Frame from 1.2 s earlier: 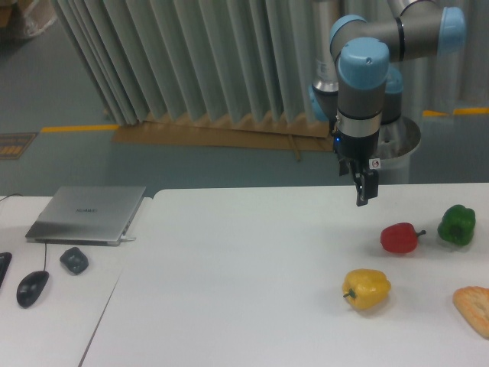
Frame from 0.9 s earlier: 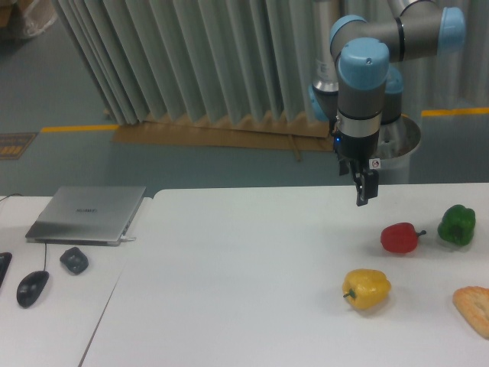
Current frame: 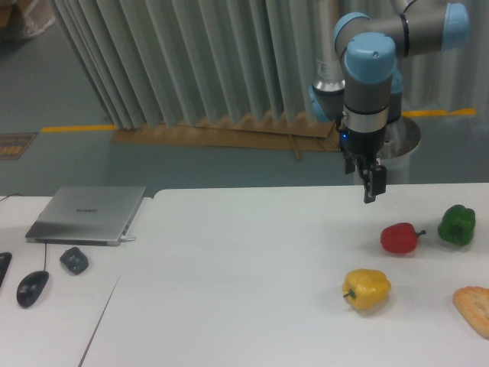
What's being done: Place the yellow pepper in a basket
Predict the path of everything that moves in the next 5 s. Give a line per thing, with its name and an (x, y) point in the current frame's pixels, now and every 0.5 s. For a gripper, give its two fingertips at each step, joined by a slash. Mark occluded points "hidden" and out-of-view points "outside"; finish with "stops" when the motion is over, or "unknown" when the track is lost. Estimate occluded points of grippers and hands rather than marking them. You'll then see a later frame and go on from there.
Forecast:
gripper: (369, 200)/(351, 174) (386, 194)/(365, 168) (388, 194)/(366, 169) (387, 193)/(365, 169) (388, 217)/(359, 196) (380, 242)/(355, 218) (383, 256)/(359, 230) (385, 279)/(358, 256) (383, 284)/(357, 260) (387, 295)/(361, 270) (391, 299)/(365, 274)

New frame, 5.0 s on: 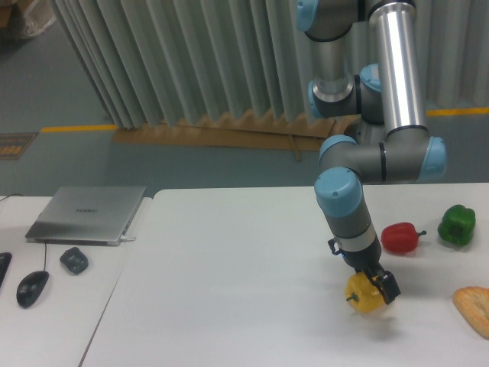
yellow bell pepper: (368, 292) (367, 293) (366, 279) (377, 246) (424, 225) (469, 213) hidden hidden hidden hidden hidden
gripper: (391, 299)/(365, 274) (383, 297)/(367, 282) (379, 286)/(367, 274) (390, 248)/(379, 235) (441, 230)/(432, 215) outside/(487, 205) outside outside outside outside outside

